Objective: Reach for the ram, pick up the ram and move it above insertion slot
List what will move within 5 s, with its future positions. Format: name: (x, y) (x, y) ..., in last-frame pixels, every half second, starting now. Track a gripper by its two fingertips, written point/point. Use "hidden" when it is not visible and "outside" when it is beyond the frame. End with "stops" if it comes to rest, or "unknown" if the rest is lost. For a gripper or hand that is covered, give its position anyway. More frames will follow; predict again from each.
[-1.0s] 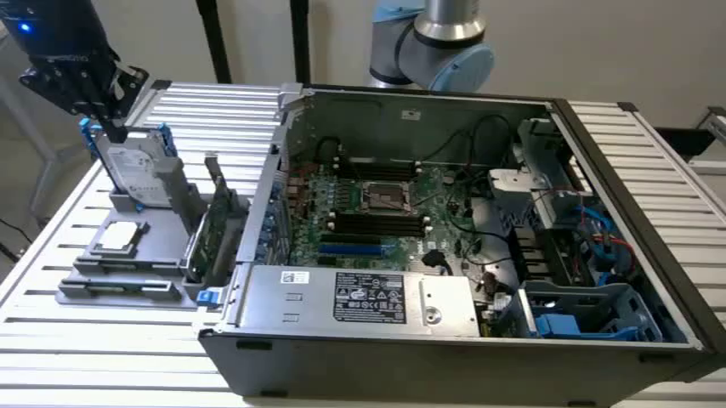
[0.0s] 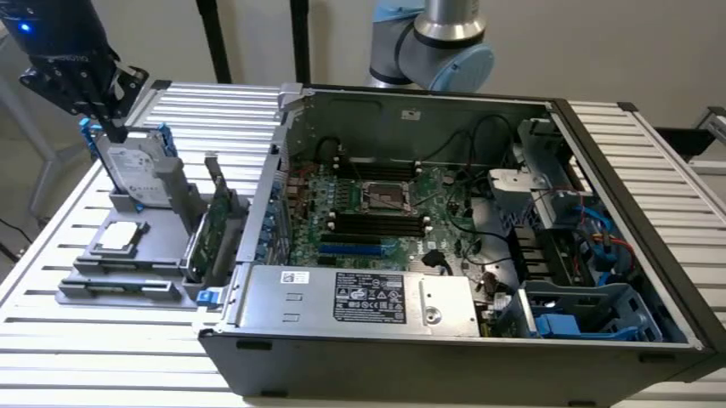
gripper: (121, 139)/(120, 139) (120, 139)/(120, 139) (116, 146)/(115, 146) (108, 158)/(107, 158) (99, 171)/(98, 171) (89, 185)/(88, 185) (78, 200)/(78, 200) (74, 207)/(74, 206) stops

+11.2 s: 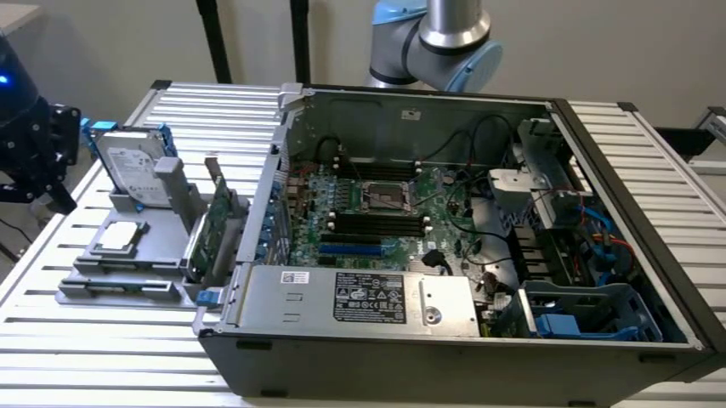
gripper: (66, 211)/(66, 212) (66, 212)/(66, 213) (66, 213)/(66, 214) (68, 214)/(68, 214) (69, 214)/(69, 214) (72, 209)/(66, 219) (78, 204)/(64, 228) (81, 211)/(68, 235) (84, 218)/(71, 242) (87, 224)/(75, 248) (90, 230)/(78, 254)

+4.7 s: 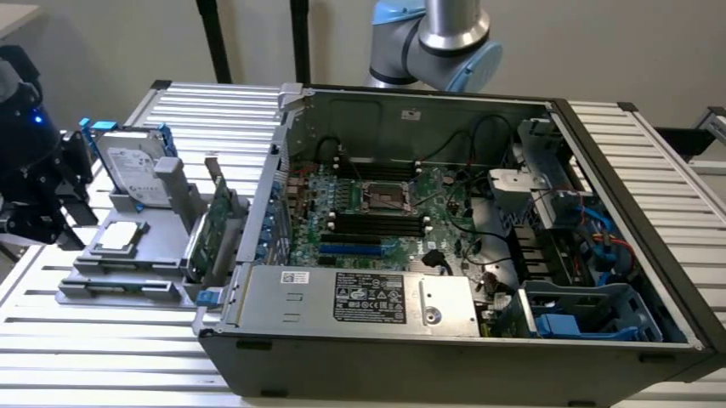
gripper: (89, 226)/(76, 250) (92, 232)/(79, 256) (95, 238)/(83, 262) (98, 244)/(86, 268) (100, 250)/(89, 274) (103, 255)/(92, 279) (105, 261)/(95, 284) (109, 265)/(98, 288) (112, 269)/(102, 292) (115, 272)/(105, 296) (119, 275)/(110, 298)

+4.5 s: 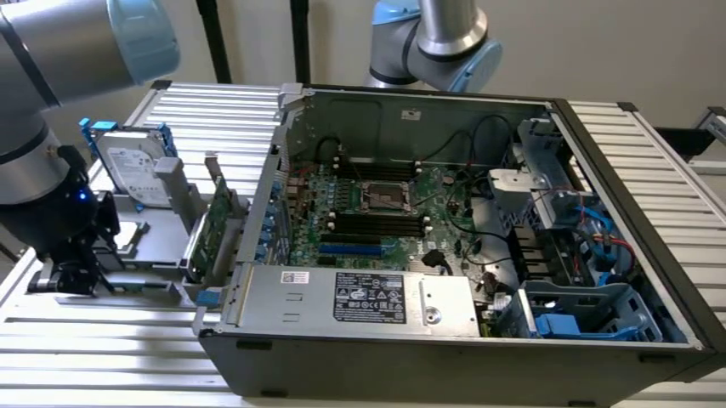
gripper: (115, 272)/(105, 296) (119, 275)/(110, 298) (122, 276)/(113, 299) (124, 275)/(115, 298) (125, 276)/(117, 299) (124, 282)/(120, 294) stops

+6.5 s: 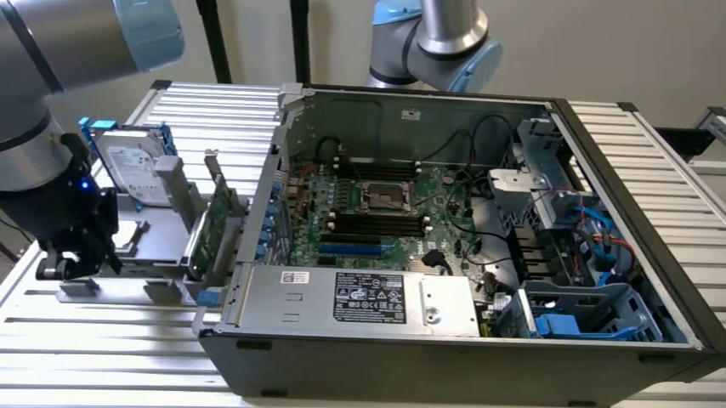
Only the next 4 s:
green RAM stick: (108, 271) (101, 261) (97, 251) (97, 239) (100, 226) (105, 213) (114, 198) (126, 184) (142, 174)
gripper: (113, 273)/(112, 275) (105, 263)/(104, 265) (100, 252)/(98, 254) (101, 240)/(100, 242) (105, 227)/(103, 230) (114, 213)/(112, 216) (127, 198)/(126, 201) (140, 182)/(139, 185) (156, 171)/(155, 173)

